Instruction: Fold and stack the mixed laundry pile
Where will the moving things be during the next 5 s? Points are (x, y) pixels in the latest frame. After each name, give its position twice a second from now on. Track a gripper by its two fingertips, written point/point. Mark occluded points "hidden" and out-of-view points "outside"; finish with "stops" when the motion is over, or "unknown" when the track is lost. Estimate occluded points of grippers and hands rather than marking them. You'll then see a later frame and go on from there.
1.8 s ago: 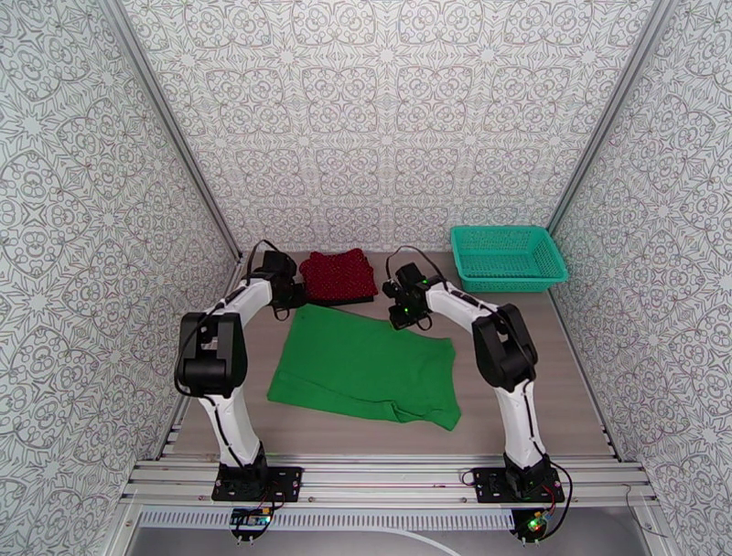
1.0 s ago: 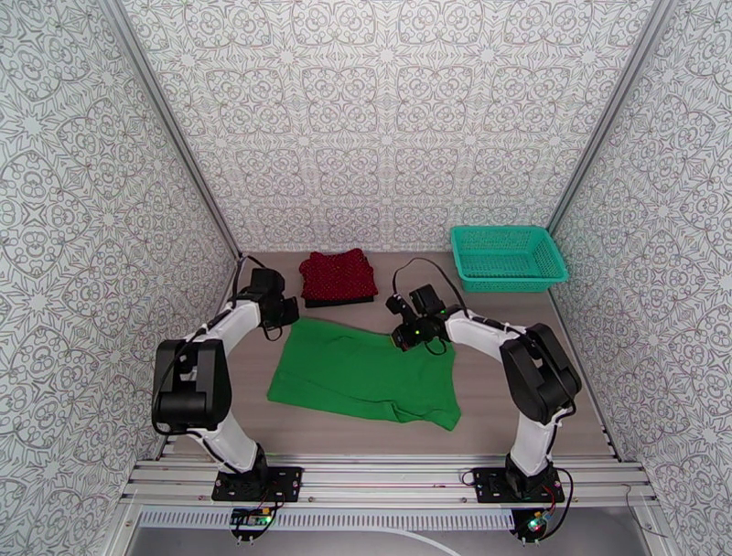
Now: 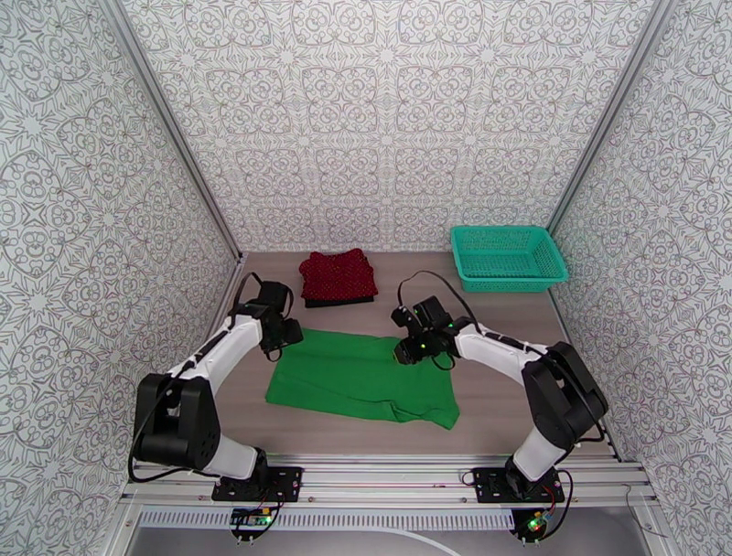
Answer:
green shirt: (364, 375) (364, 375) (364, 375) (365, 375) (375, 373) (397, 370) (420, 367) stops
left gripper: (299, 333)/(296, 342) (302, 332)/(298, 345) (302, 328)/(297, 341) (292, 319)/(289, 335) (293, 330)/(291, 345) (318, 326)/(314, 339) (342, 321)/(337, 332) (343, 323)/(338, 335) (343, 325)/(339, 337) (343, 332)/(341, 335) (337, 337)/(336, 341)
right gripper: (397, 354)/(401, 362) (390, 346)/(396, 359) (400, 351)/(407, 364) (416, 361)/(422, 374) (426, 356)/(430, 362) (442, 346)/(445, 351) (457, 336)/(461, 341) (392, 366)/(397, 375) (326, 396)/(333, 410) (325, 399)/(327, 404) (324, 399)/(326, 403)

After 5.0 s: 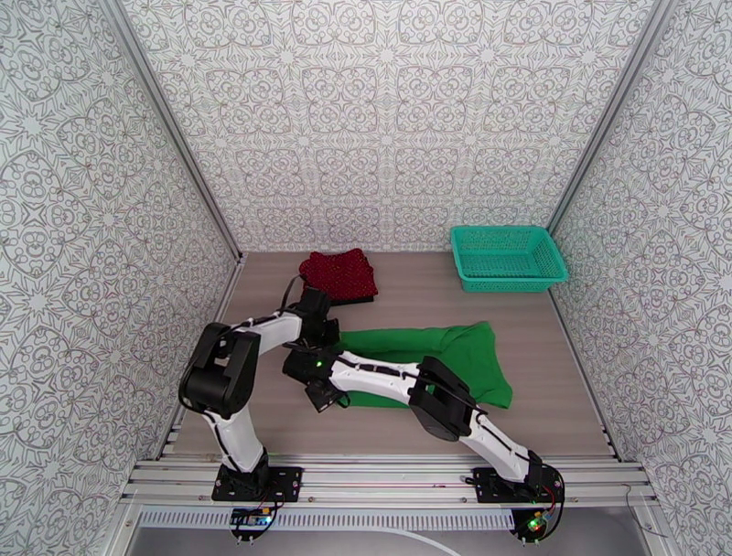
green shirt: (419, 367) (430, 368) (442, 367) (445, 367) (445, 367) (445, 367) (446, 368) (436, 380) (425, 377) (421, 375) (412, 366)
left gripper: (337, 337)/(336, 341) (356, 328)/(353, 332) (408, 321)/(406, 324) (427, 329)/(422, 332) (435, 325)/(416, 331) (415, 327)/(397, 335) (398, 337)/(391, 341) (403, 327)/(397, 331) (401, 311)/(383, 317) (365, 312)/(346, 319) (367, 312)/(354, 317)
right gripper: (324, 399)/(326, 403) (344, 399)/(347, 403) (409, 401)/(411, 405) (430, 404)/(434, 408) (428, 399)/(443, 406) (420, 392)/(437, 400) (397, 401)/(403, 405) (363, 388)/(368, 393) (362, 361)/(374, 373) (408, 323)/(418, 335) (411, 322)/(419, 331)

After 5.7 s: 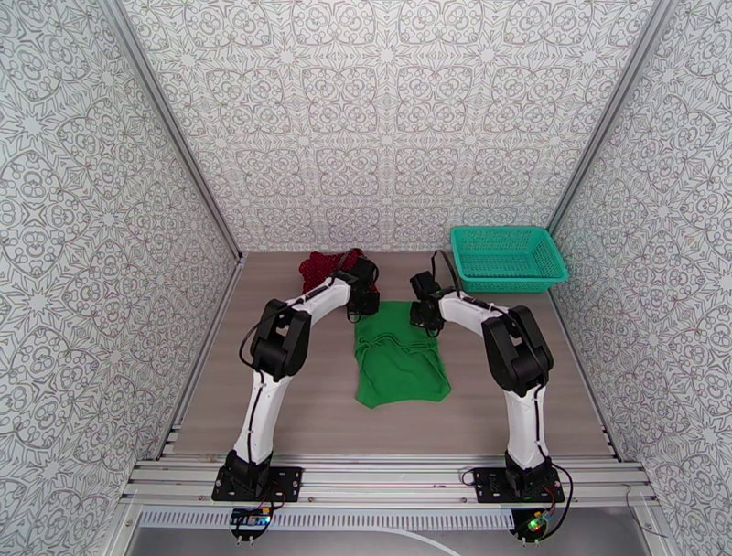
left gripper: (369, 311)/(366, 313) (378, 323)/(365, 332) (382, 343)/(363, 358) (374, 399)/(358, 414) (369, 409)/(357, 420) (366, 406)/(358, 413) (363, 403)/(359, 406) (360, 410)/(357, 412) (358, 413)/(354, 415) (357, 413)/(353, 415) (354, 388)/(350, 390)
right gripper: (416, 321)/(420, 325) (428, 320)/(436, 331) (439, 322)/(449, 338) (445, 338)/(454, 355) (445, 343)/(456, 361) (443, 346)/(458, 364) (442, 349)/(459, 367) (440, 394)/(451, 412) (436, 406)/(444, 419) (433, 407)/(436, 411) (431, 387)/(433, 390)

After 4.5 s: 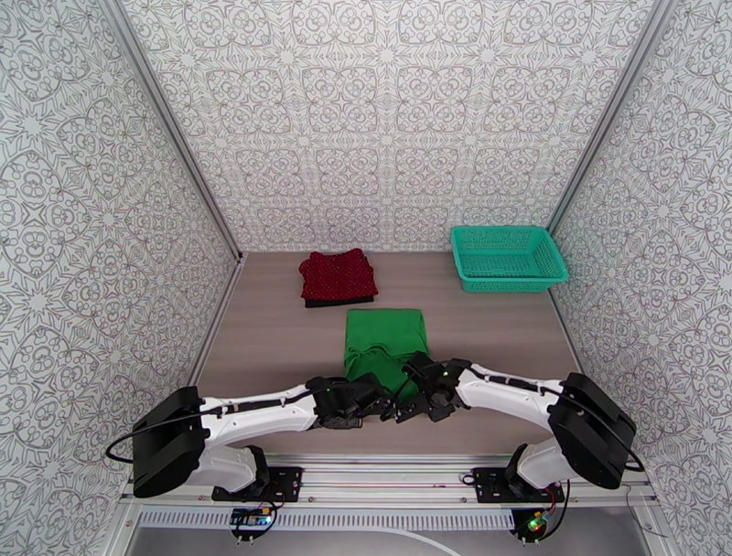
green shirt: (387, 358) (386, 350) (385, 342) (384, 336) (382, 334) stops
left gripper: (357, 413)/(353, 415) (354, 388)/(350, 390) (351, 363)/(347, 365) (349, 344)/(345, 347) (349, 335)/(345, 338) (349, 327)/(345, 329) (347, 320)/(344, 328) (344, 315)/(342, 328) (348, 316)/(346, 330) (355, 321)/(354, 333) (357, 320)/(356, 330)
right gripper: (433, 407)/(436, 411) (431, 387)/(433, 390) (428, 366)/(430, 369) (425, 349)/(427, 353) (421, 339)/(423, 343) (417, 329)/(419, 333) (417, 323)/(419, 331) (417, 318)/(419, 333) (416, 318)/(416, 334) (412, 323)/(413, 335) (412, 324)/(412, 334)

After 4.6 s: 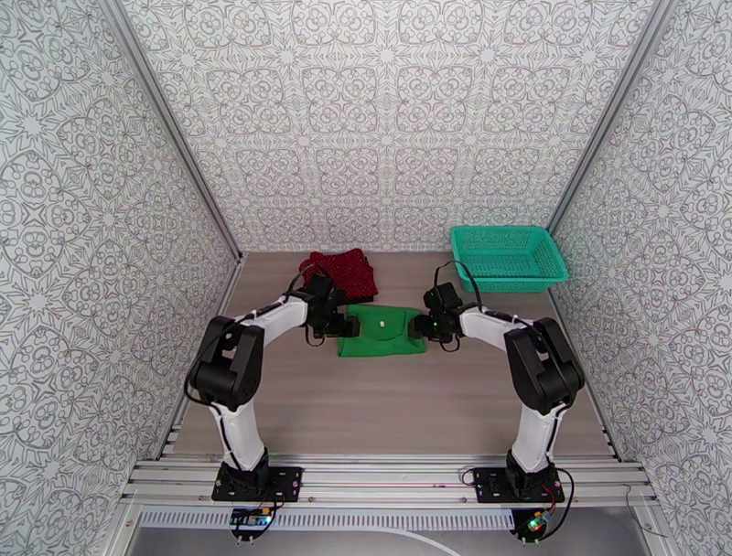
green shirt: (381, 331) (381, 330) (381, 328) (381, 327) (355, 287) (339, 272) (334, 275) stops
left gripper: (357, 323)/(356, 334) (357, 320)/(356, 329) (357, 317)/(356, 324) (357, 315)/(357, 319) (329, 279)/(329, 283) (315, 263)/(315, 267) (315, 267)/(315, 275) (308, 250)/(306, 262) (294, 215)/(291, 232) (291, 249)/(274, 263) (289, 284)/(258, 293)
right gripper: (412, 324)/(412, 335) (412, 325)/(412, 334) (413, 325)/(413, 332) (413, 326)/(413, 331) (389, 281)/(389, 286) (370, 263)/(370, 268) (363, 267)/(364, 275) (369, 253)/(371, 265) (381, 225)/(382, 241) (413, 254)/(429, 266) (445, 283)/(476, 290)

